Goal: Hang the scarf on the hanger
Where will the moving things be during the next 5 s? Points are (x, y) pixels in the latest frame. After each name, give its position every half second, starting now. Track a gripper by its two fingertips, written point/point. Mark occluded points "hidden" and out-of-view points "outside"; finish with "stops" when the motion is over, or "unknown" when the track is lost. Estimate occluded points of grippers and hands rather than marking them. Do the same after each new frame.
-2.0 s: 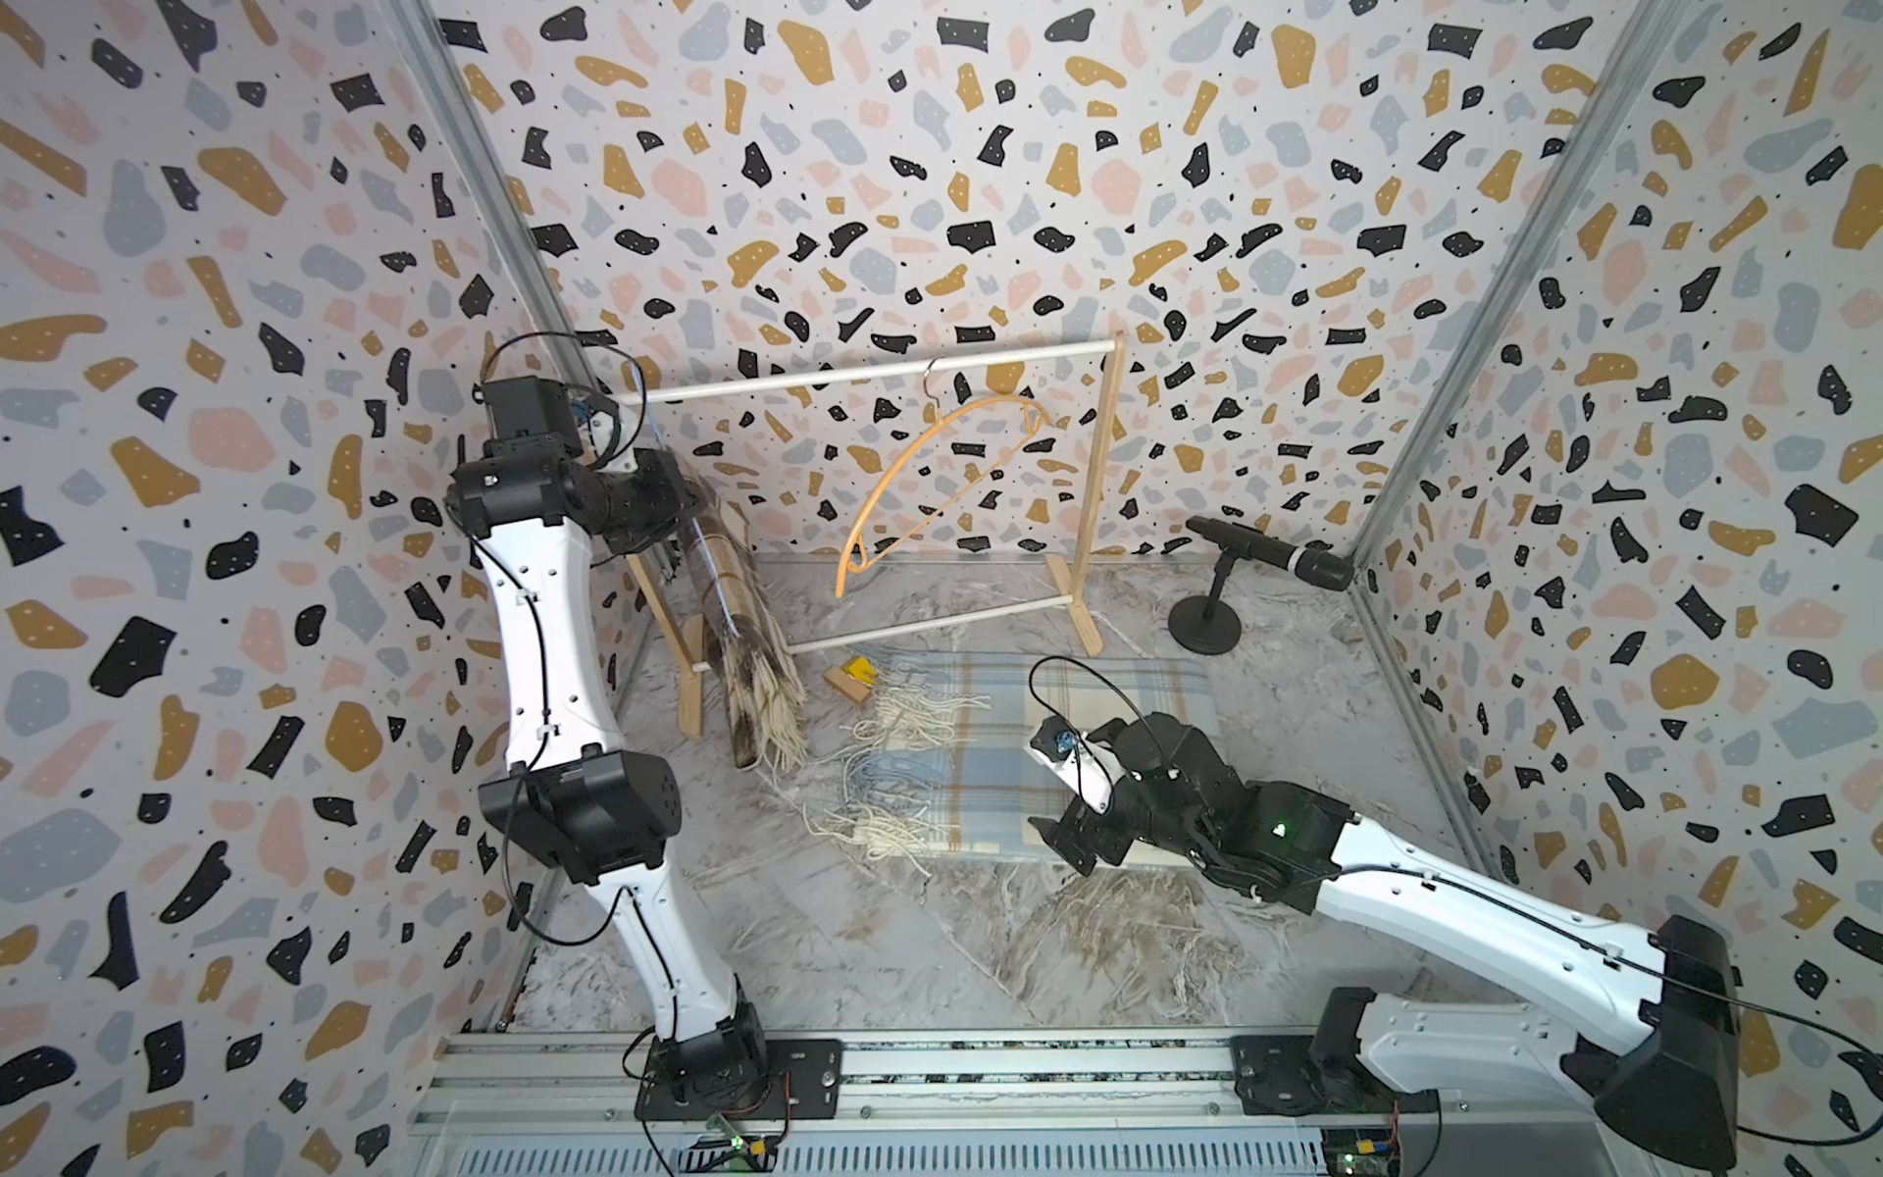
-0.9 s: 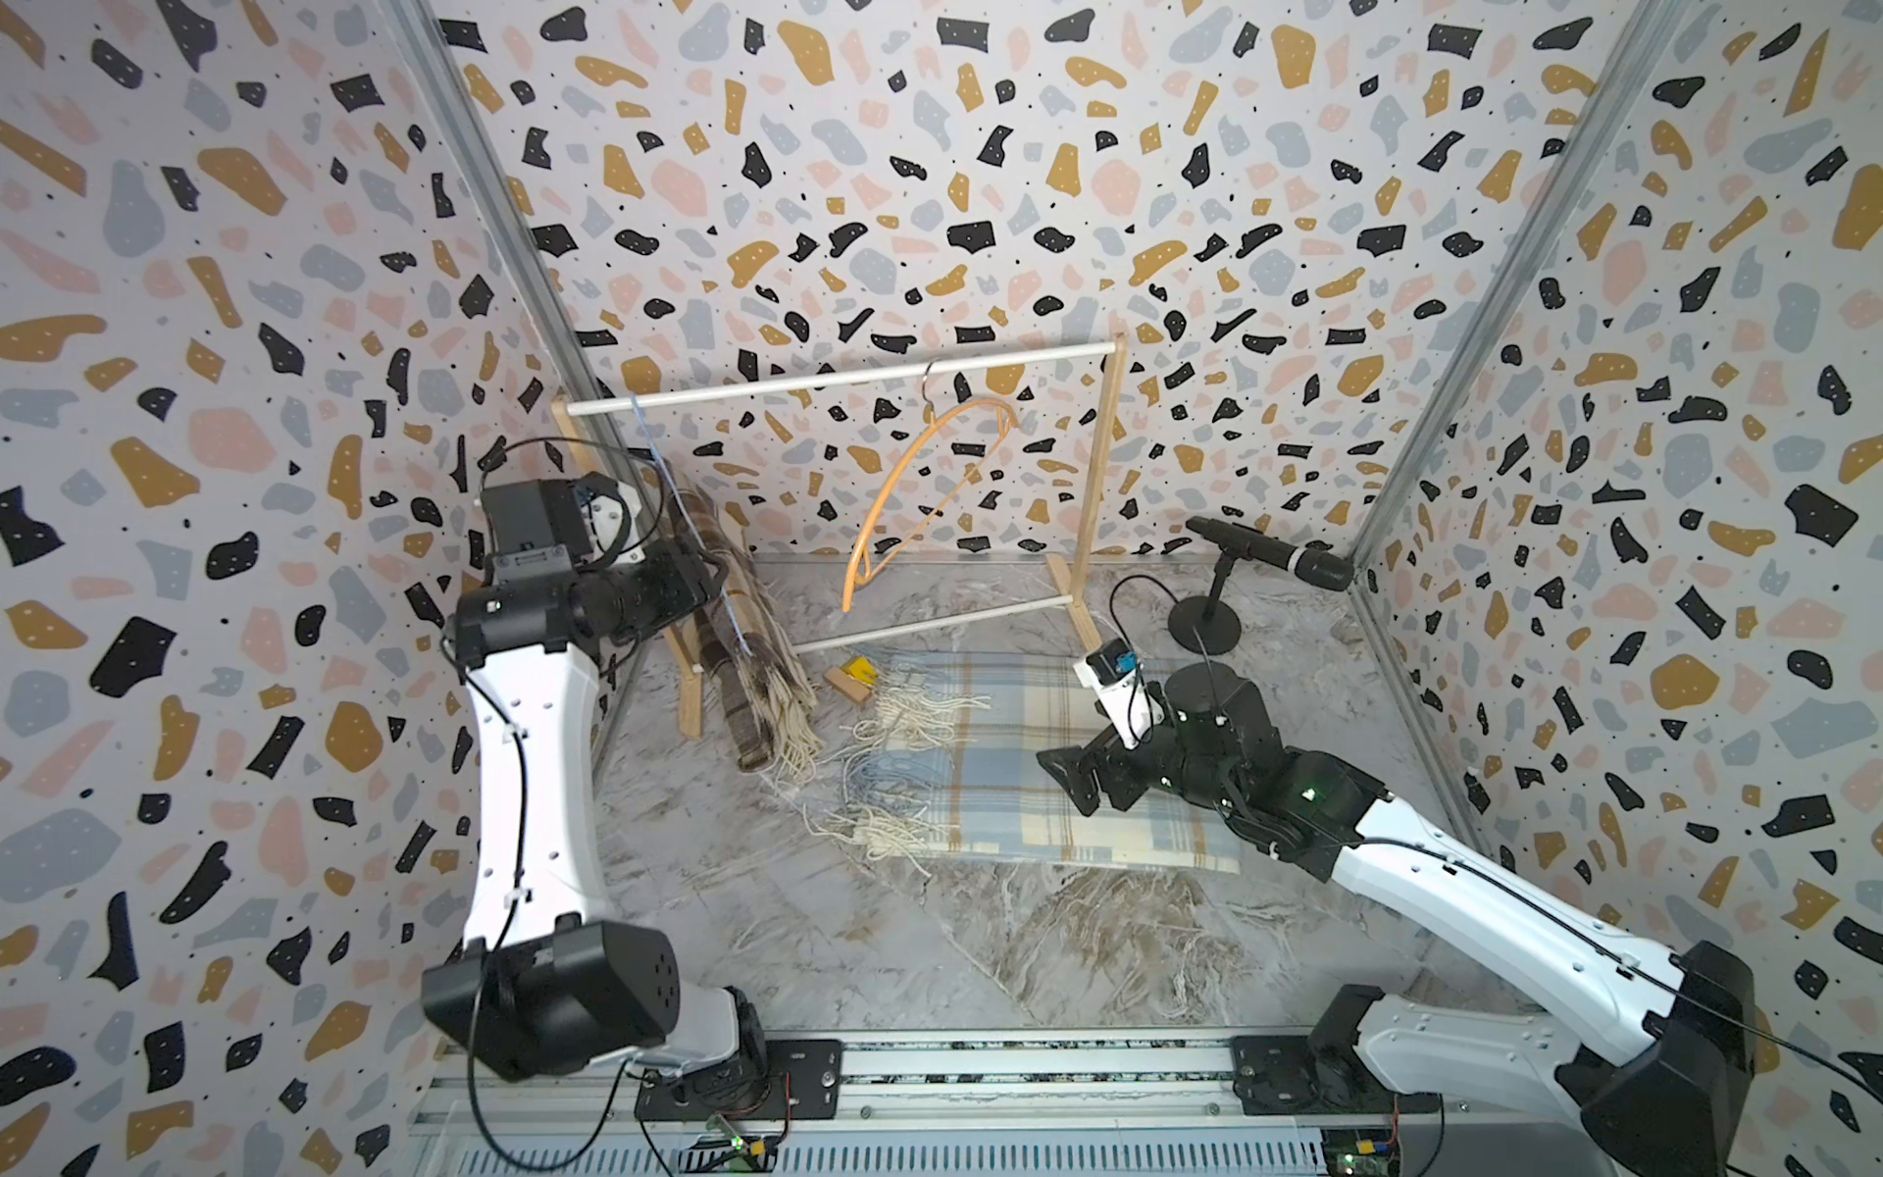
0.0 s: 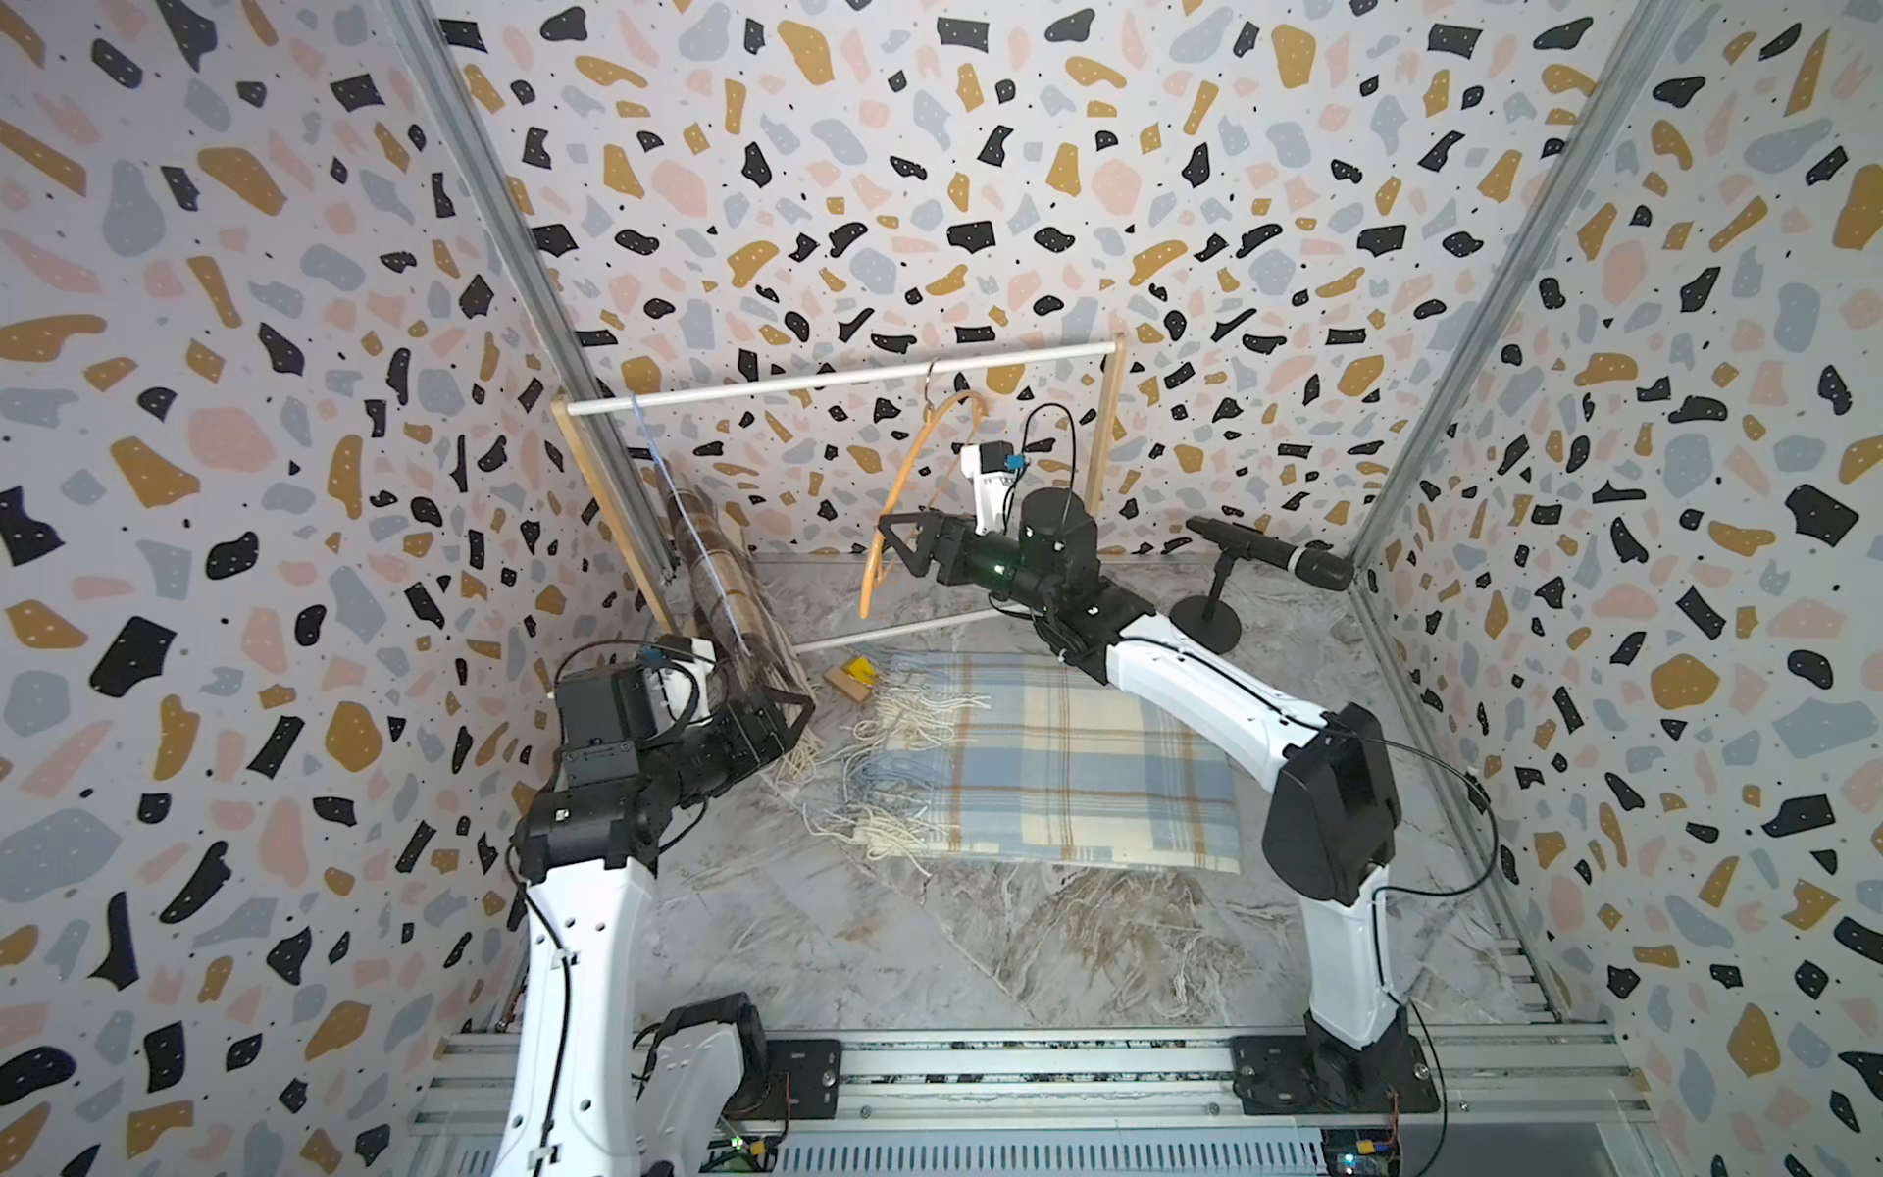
orange wooden hanger: (924, 483) (926, 484) (929, 483) (946, 517) (992, 574) (1052, 623) (1037, 654) (1023, 671) (1019, 674) (1036, 697) (1045, 736)
left gripper: (815, 706)/(774, 689) (815, 708)/(774, 692) (813, 709)/(774, 694) (810, 709)/(774, 693) (852, 706)/(821, 684) (970, 677)/(948, 647) (1016, 668)/(1000, 644) (1017, 668)/(1006, 654) (1013, 670)/(1004, 661) (1000, 683)/(993, 672) (994, 712)/(989, 701)
right gripper: (877, 521)/(912, 571) (871, 534)/(905, 573) (868, 546)/(893, 569) (891, 590)/(911, 609) (952, 674)/(970, 692) (1041, 757)/(1056, 775) (1069, 785)/(1081, 802) (1073, 791)/(1085, 808) (1078, 796)/(1090, 814) (1070, 807)/(1097, 839) (1099, 783)/(1135, 829)

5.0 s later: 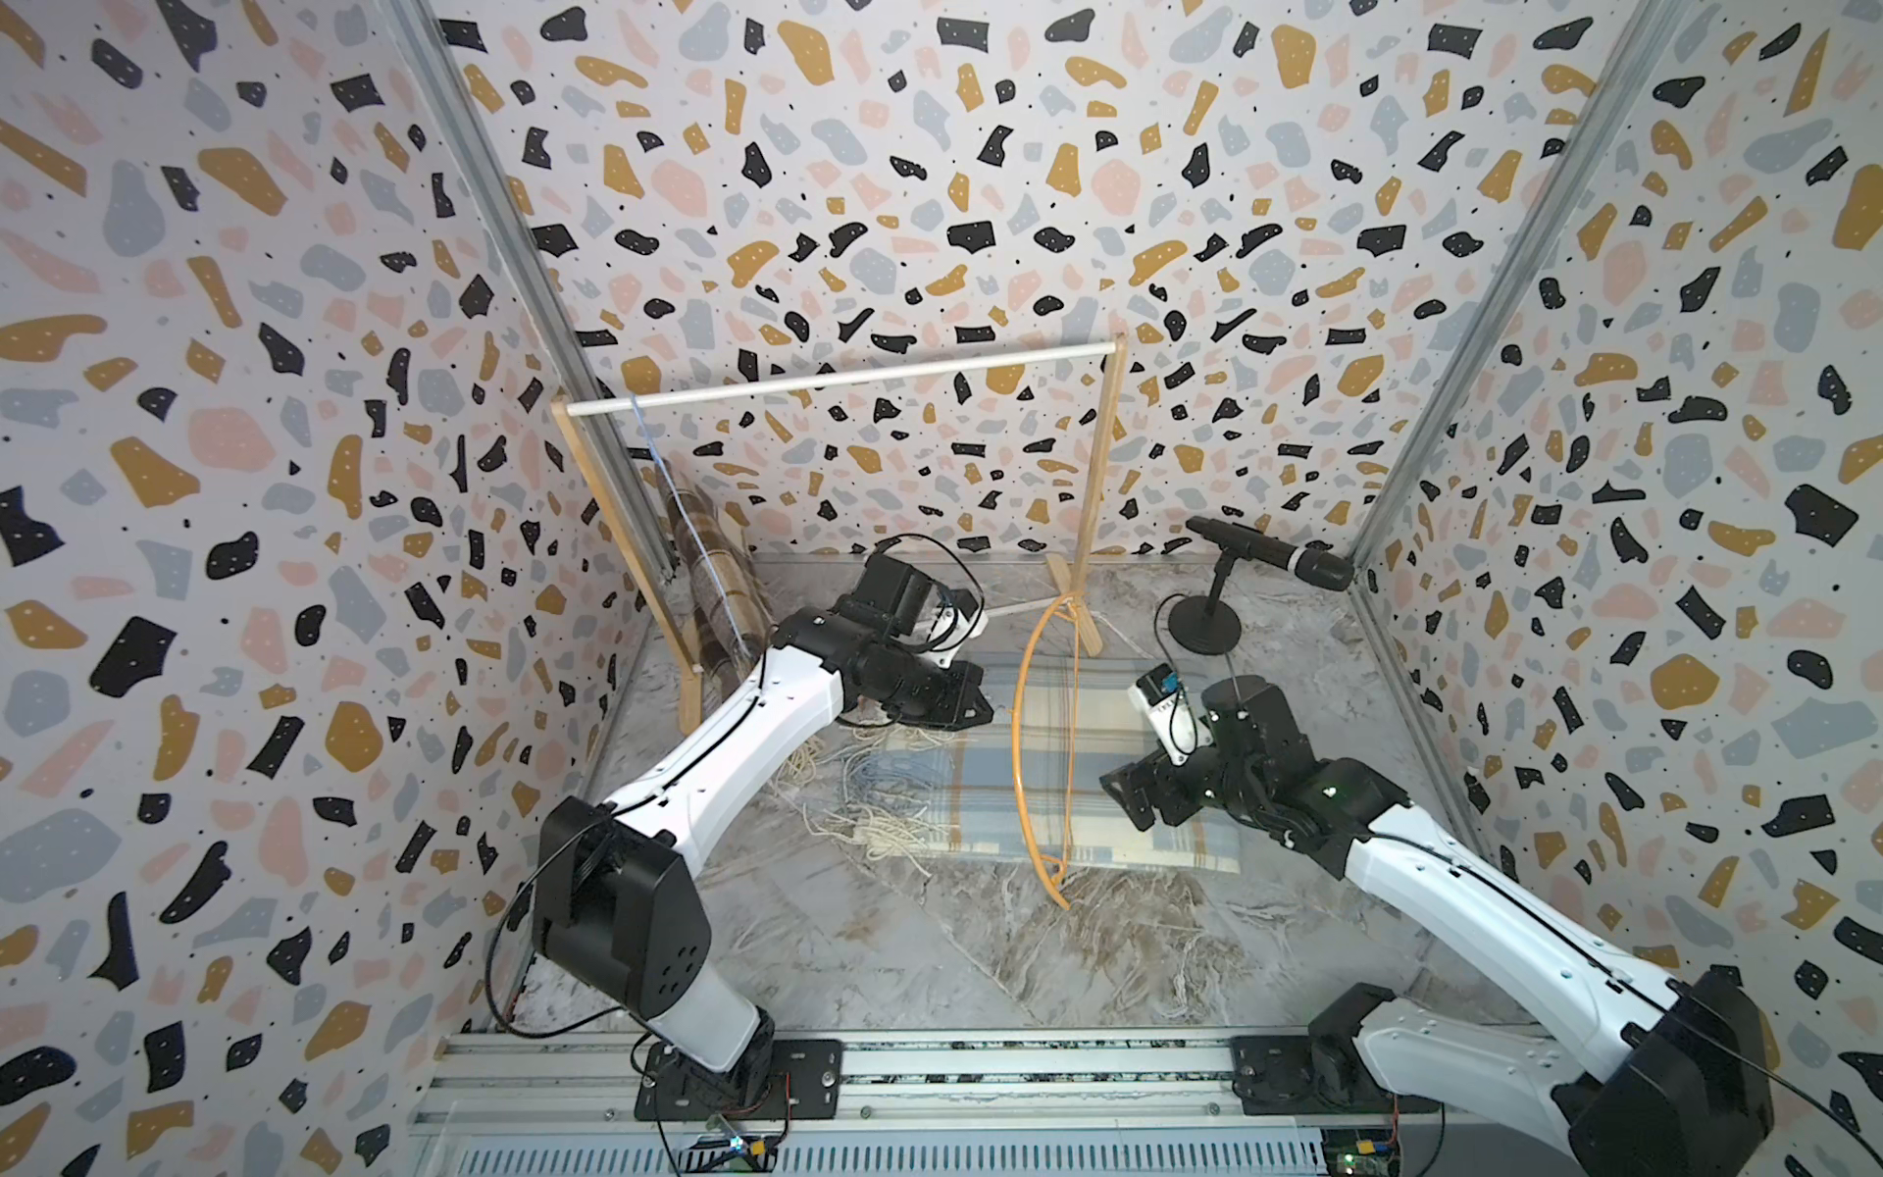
blue and cream plaid scarf: (1039, 762) (1039, 762) (1039, 762) (1036, 762) (1004, 762) (967, 758) (969, 763) (984, 766) stops
right gripper: (1103, 780)/(1139, 827) (1185, 755)/(1181, 793) (1214, 746)/(1192, 774) (1192, 762)/(1183, 771) (1116, 731)/(1110, 740) (1022, 733)/(1016, 742) (996, 761)/(990, 770) (1015, 760)/(1009, 772) (1028, 774)/(1020, 788) (1037, 764)/(1029, 780) (1033, 751)/(1025, 770)

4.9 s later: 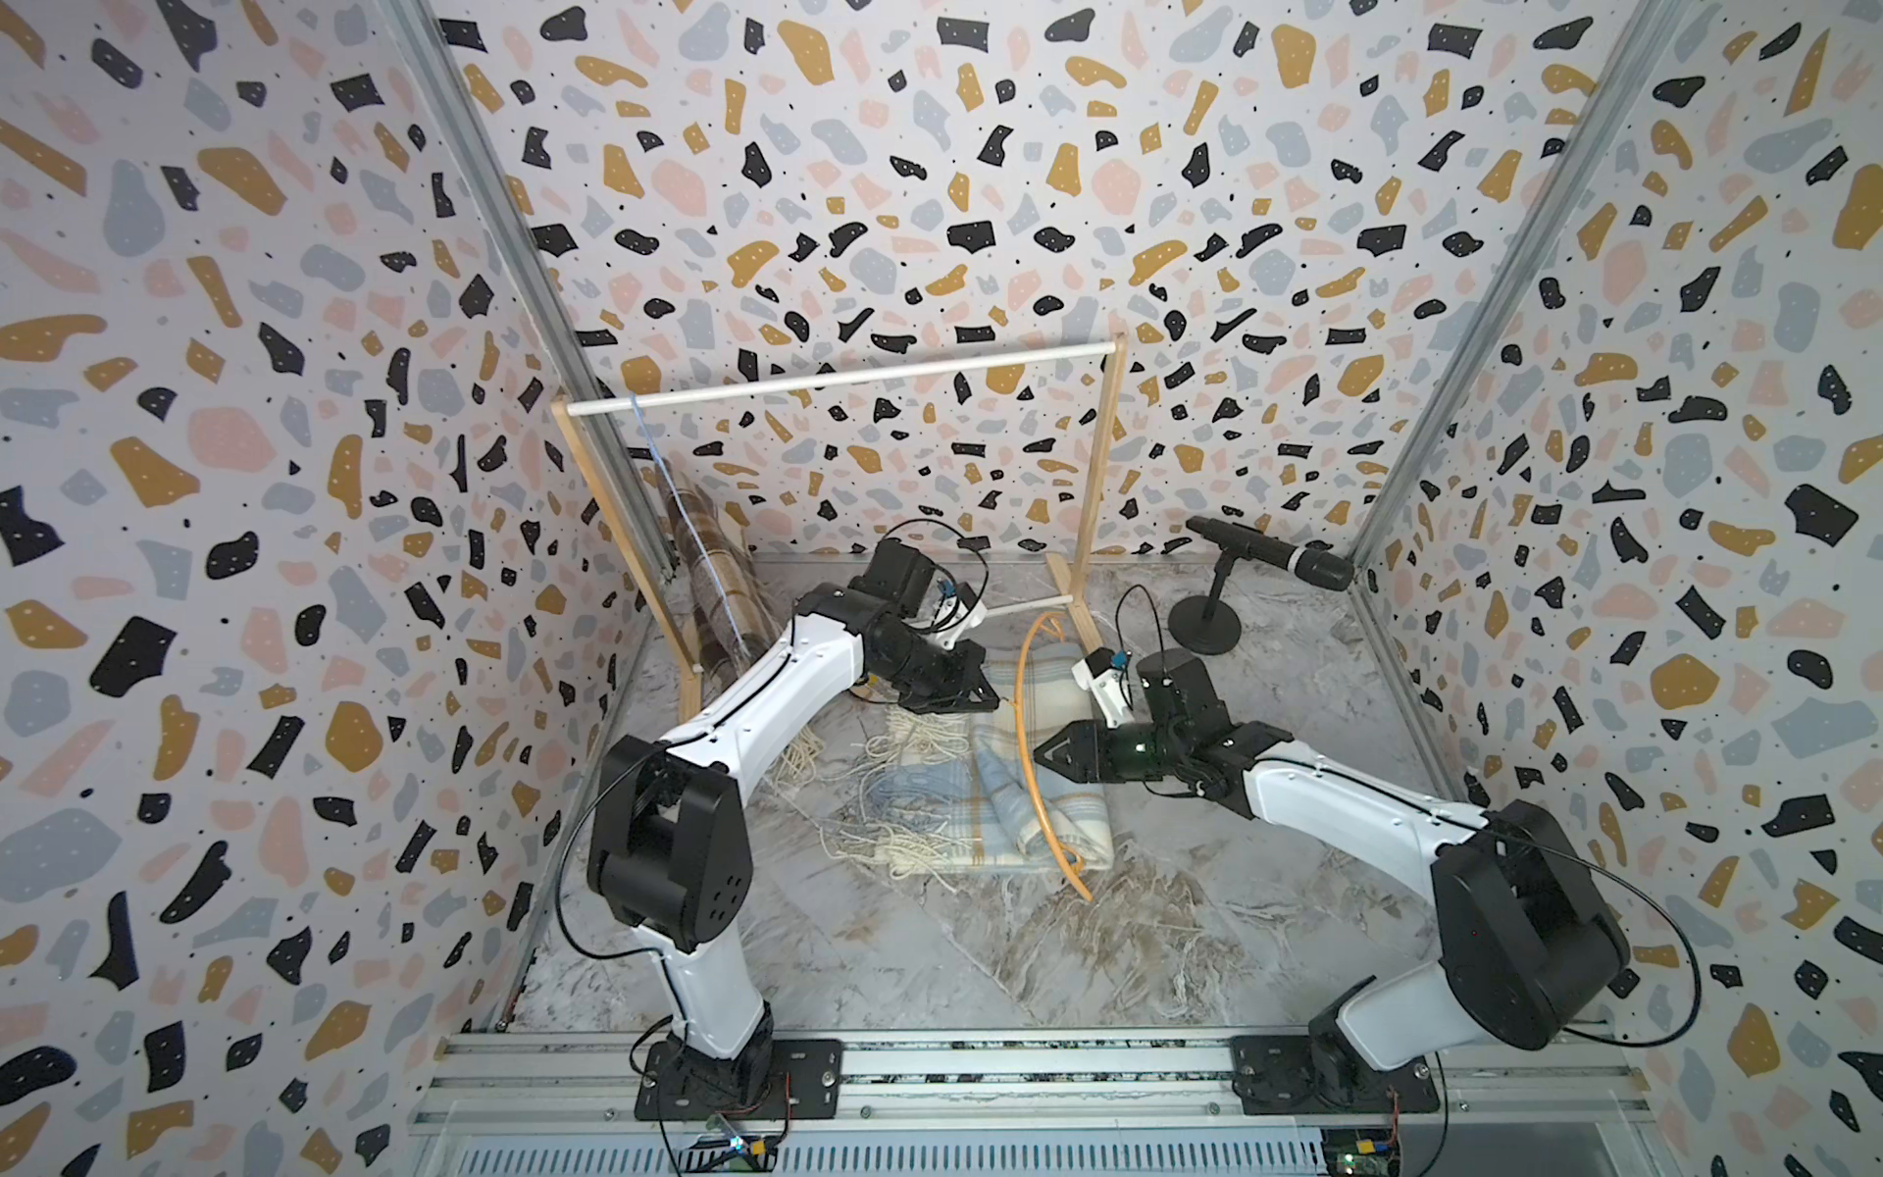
orange wooden hanger: (1050, 747) (1050, 749) (1063, 763) (1074, 777) (1074, 777) (1065, 762) (1045, 746) (1040, 755) (1045, 736) (1052, 697) (1061, 651)
blue and cream plaid scarf: (989, 768) (989, 769) (993, 772) (994, 774) (994, 774) (990, 764) (977, 750) (963, 756) (970, 754) (1002, 742) (1044, 728)
left gripper: (1000, 703)/(994, 691) (1004, 701)/(995, 684) (1007, 717)/(993, 689) (1008, 758)/(994, 728) (1035, 783)/(1025, 760) (1012, 756)/(1006, 744) (949, 719)/(944, 708) (903, 752)/(902, 738) (918, 784)/(913, 758) (959, 767)/(948, 734) (1002, 715)/(987, 686)
right gripper: (1041, 744)/(1036, 762) (1018, 767)/(1007, 785) (1032, 772)/(1023, 784) (1045, 774)/(1036, 786) (1045, 774)/(1036, 786) (1036, 759)/(1027, 770) (1016, 743)/(1007, 752) (1012, 750)/(1003, 759) (1018, 725)/(1009, 734) (1026, 676)/(1017, 685) (1036, 620)/(1027, 628)

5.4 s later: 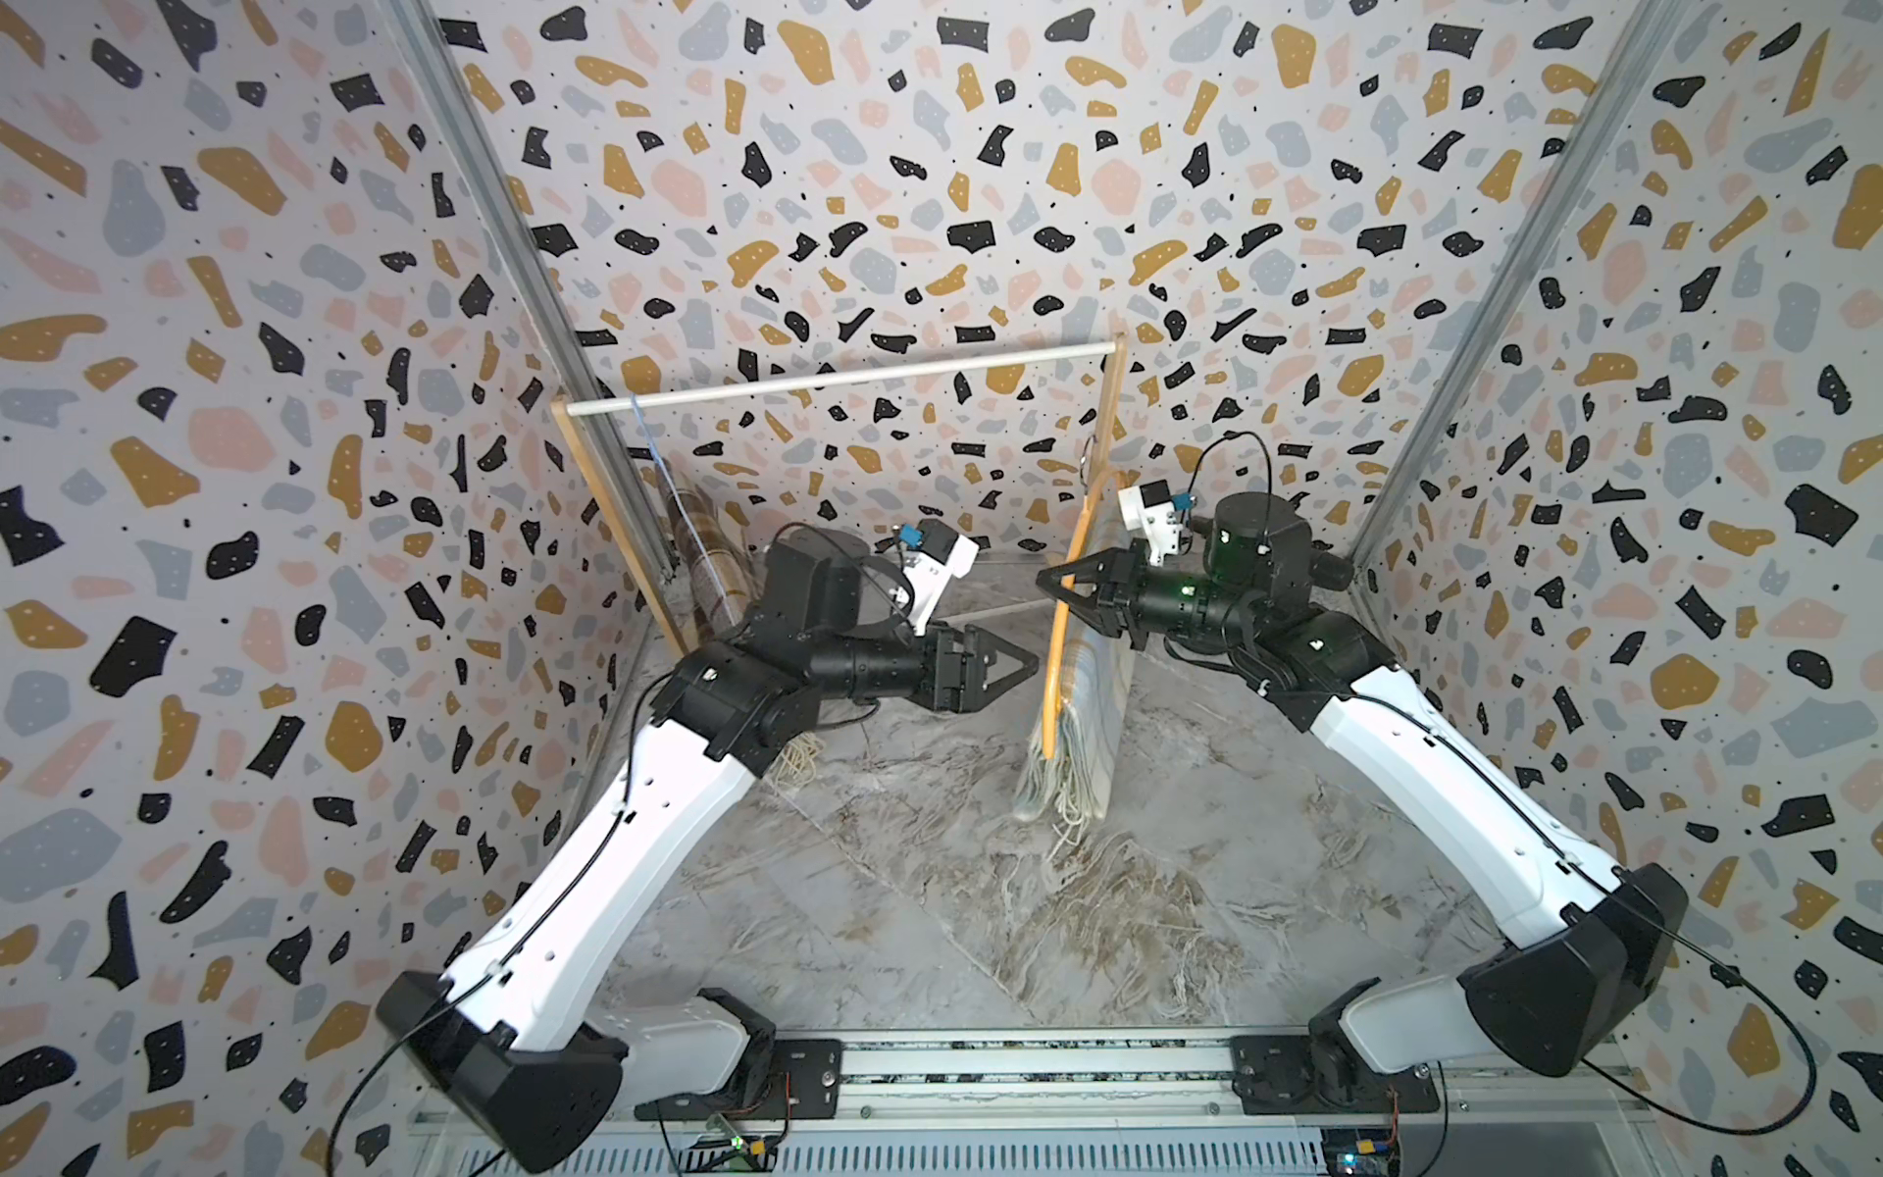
orange wooden hanger: (1068, 612) (1068, 612) (1074, 618) (1079, 628) (1064, 628) (1031, 586) (1036, 544) (1030, 551) (1027, 560) (1008, 549) (972, 518)
blue and cream plaid scarf: (1080, 715) (1074, 715) (1082, 722) (1091, 735) (1072, 731) (1040, 664) (1036, 615) (1032, 626) (1031, 636) (1018, 624) (989, 598)
left gripper: (1039, 671)/(1021, 644) (1086, 663)/(1067, 639) (1089, 654)/(1075, 634) (1082, 650)/(1073, 637) (1061, 650)/(1052, 638) (1032, 615)/(1023, 603) (1030, 583)/(1021, 571) (1032, 581)/(1023, 569) (1033, 581)/(1024, 570) (1015, 578)/(1005, 566) (984, 552)/(971, 542)
right gripper: (1045, 571)/(1036, 580) (1045, 569)/(1036, 580) (1053, 562)/(1041, 575) (1086, 565)/(1065, 579) (1139, 617)/(1102, 640) (1091, 696)/(1053, 740) (1036, 703)/(1006, 733) (1034, 714)/(1015, 729) (1050, 737)/(1025, 744) (1074, 764)/(1037, 750) (1040, 792)/(997, 774)

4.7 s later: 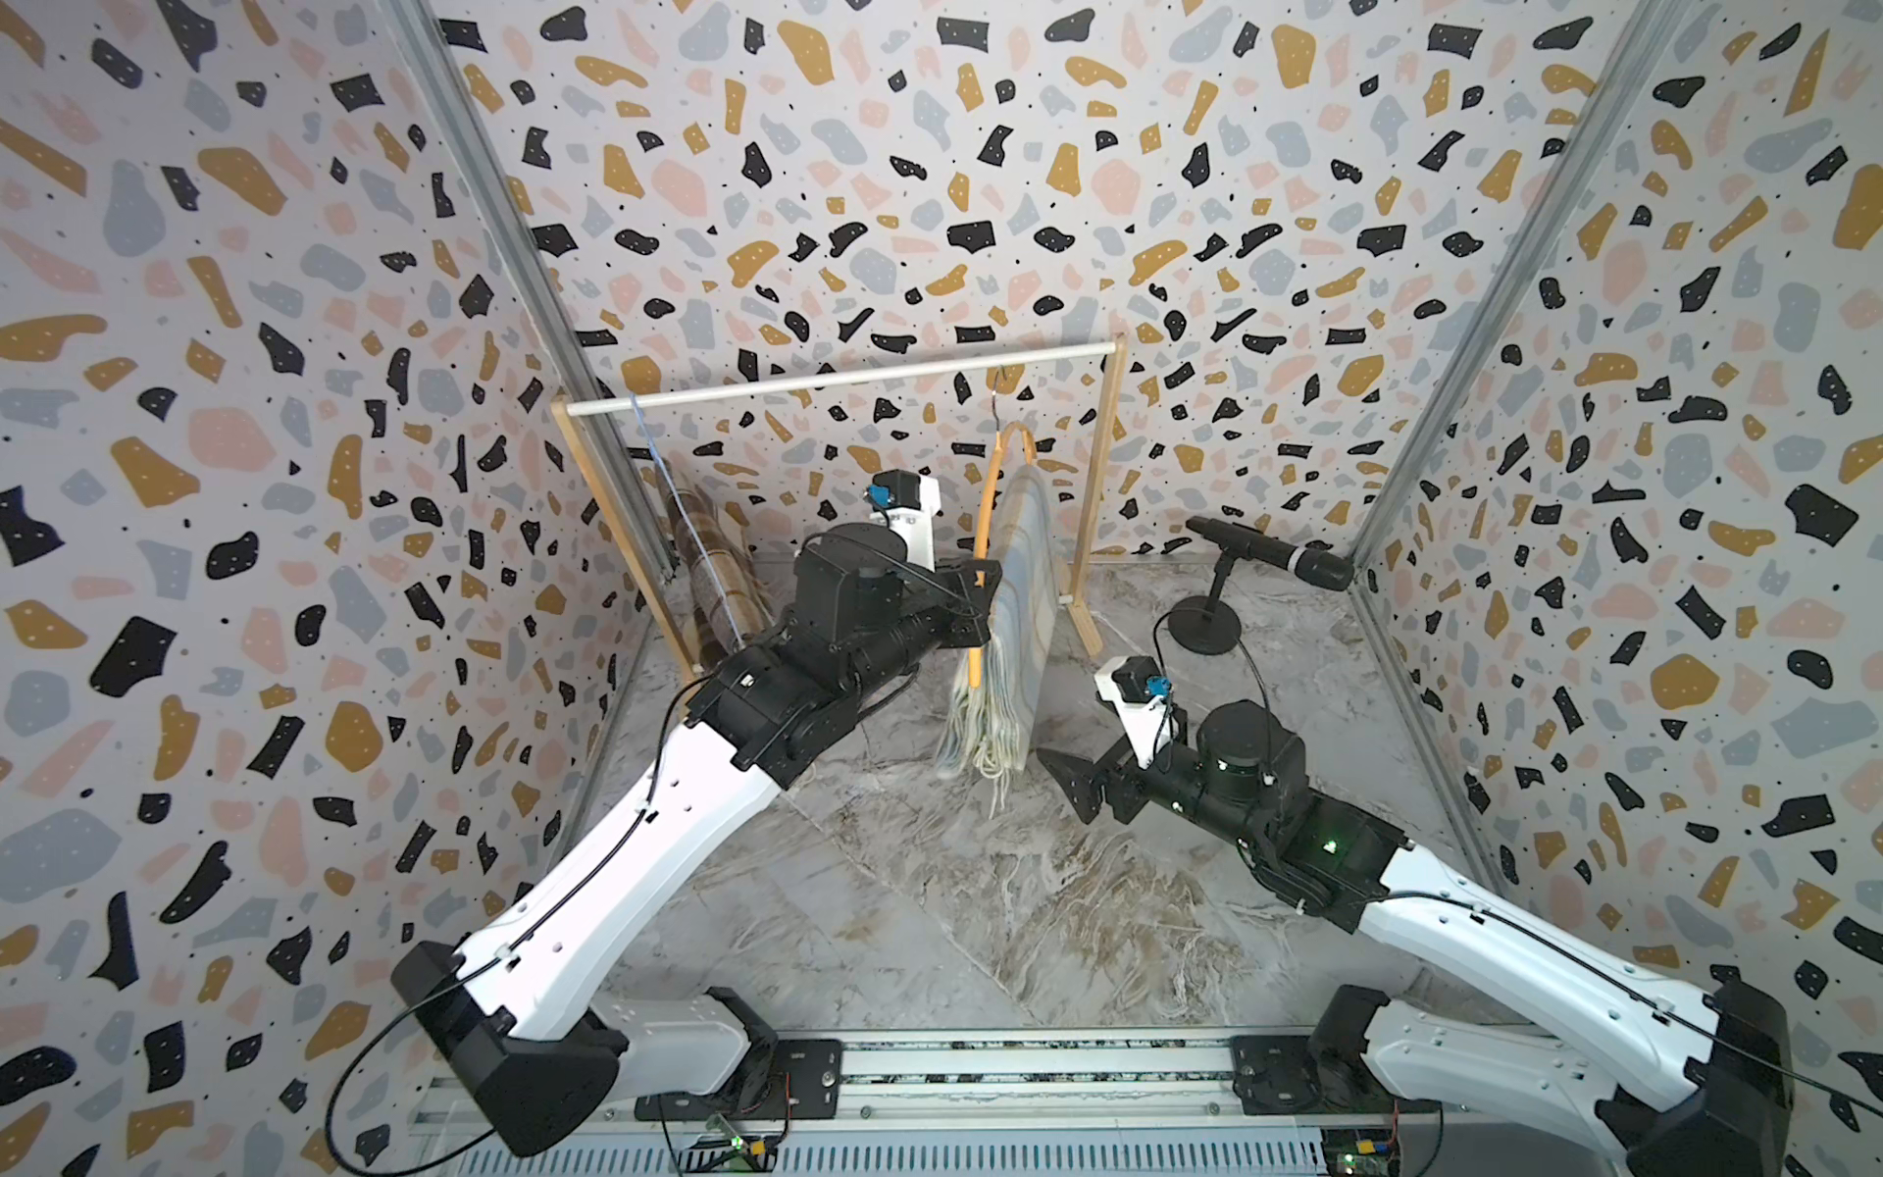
orange wooden hanger: (992, 541) (959, 503) (959, 503) (959, 503) (967, 511) (972, 516) (947, 557) (934, 547) (920, 499) (918, 491) (927, 509)
blue and cream plaid scarf: (1003, 621) (980, 583) (992, 583) (994, 583) (1002, 589) (1003, 592) (967, 632) (945, 632) (934, 581) stops
left gripper: (1000, 577)/(989, 565) (974, 536)/(959, 527) (974, 536)/(959, 527) (976, 536)/(961, 527) (981, 540)/(966, 531) (984, 542)/(969, 534) (959, 586)/(944, 580) (948, 578)/(934, 573) (935, 522)/(920, 516) (933, 500)/(915, 494) (927, 551)/(891, 542)
right gripper: (1077, 774)/(1036, 753) (1015, 803)/(971, 789) (980, 775)/(937, 767) (986, 753)/(957, 751) (1000, 747)/(980, 749) (1010, 750)/(987, 749) (1063, 816)/(1023, 795) (1115, 826)/(1075, 797) (1143, 815)/(1105, 788) (1150, 812)/(1112, 786) (1209, 747)/(1165, 736)

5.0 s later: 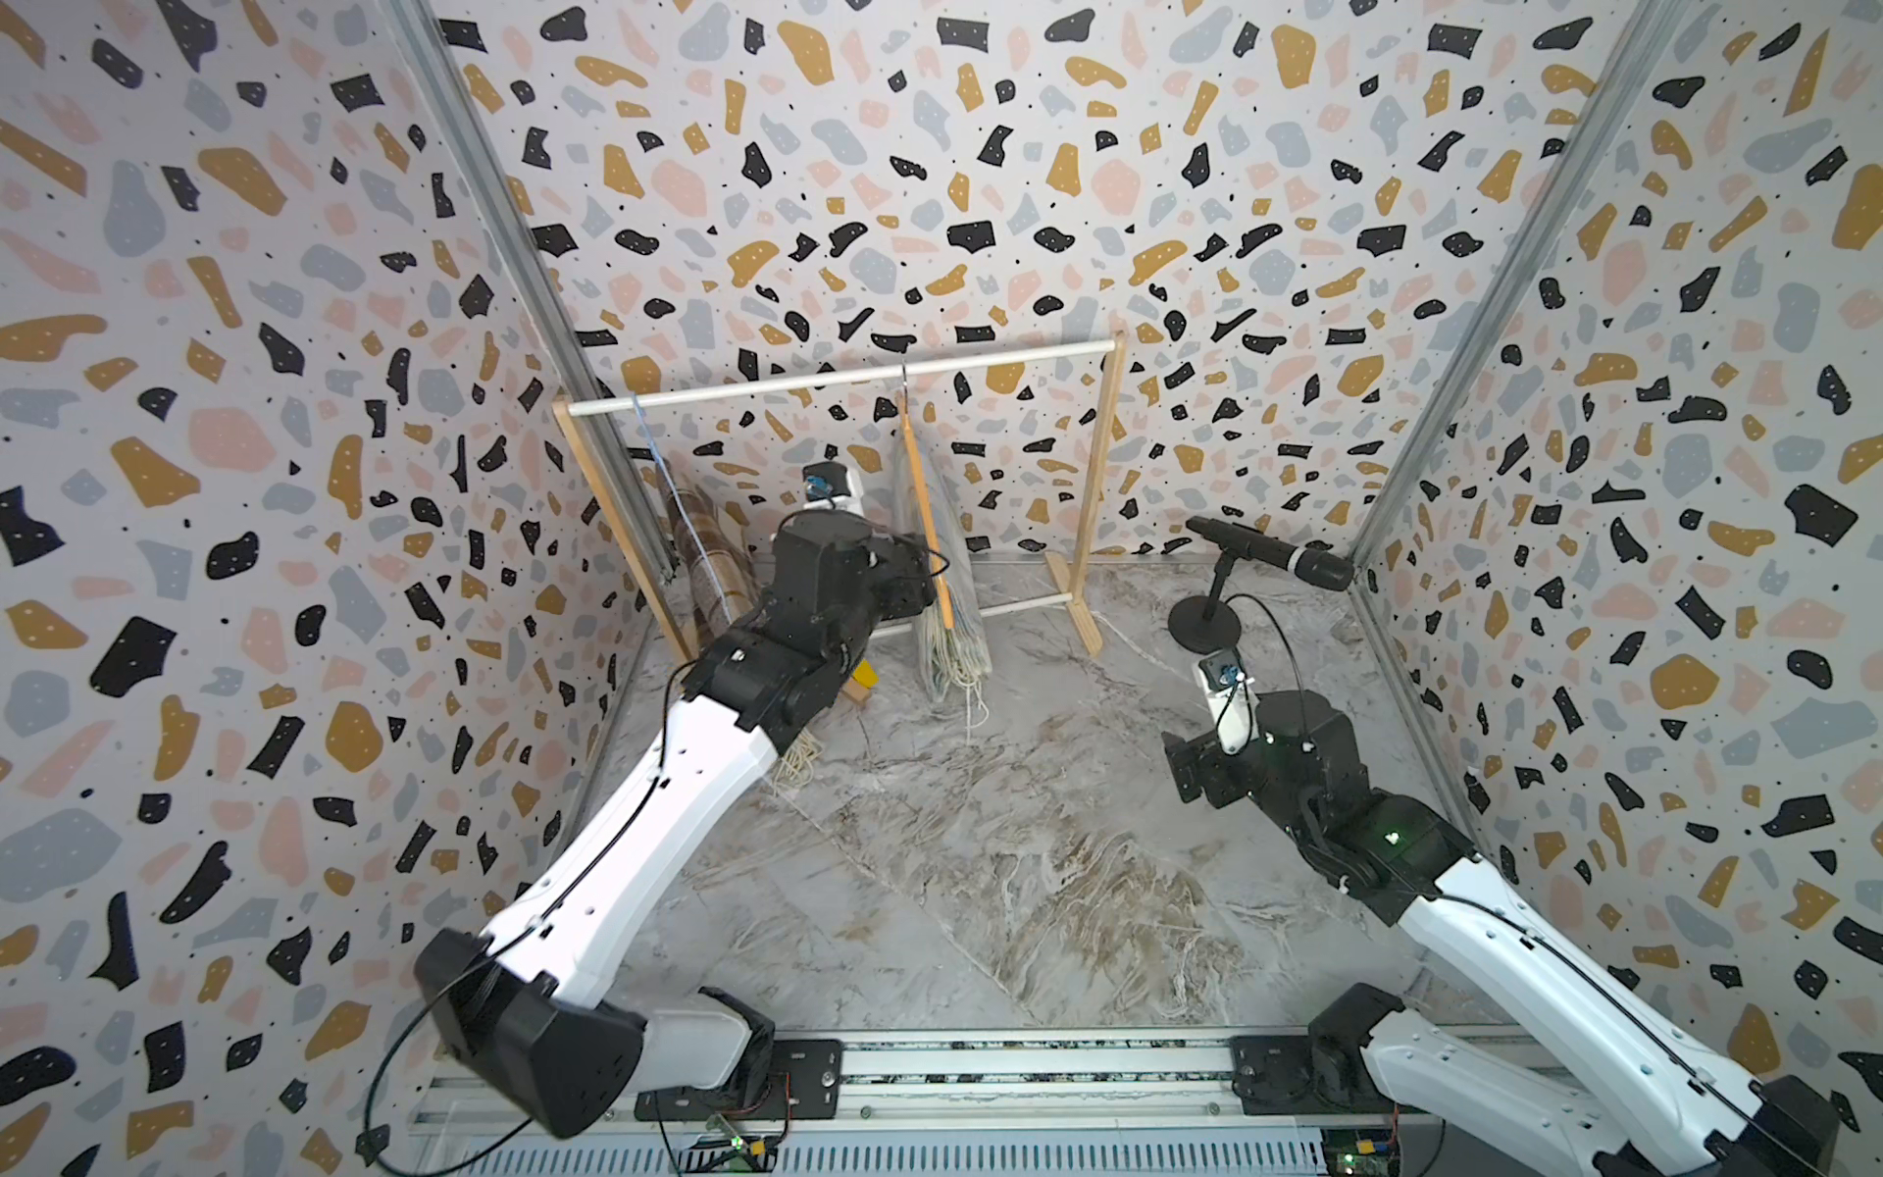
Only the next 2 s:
left gripper: (927, 550)/(891, 541) (821, 724)/(700, 744) (719, 764)/(650, 773) (785, 755)/(692, 762) (821, 750)/(715, 756)
right gripper: (1209, 747)/(1165, 736) (1295, 700)/(1259, 691) (1289, 758)/(1241, 758) (1293, 745)/(1238, 745) (1295, 739)/(1236, 739)

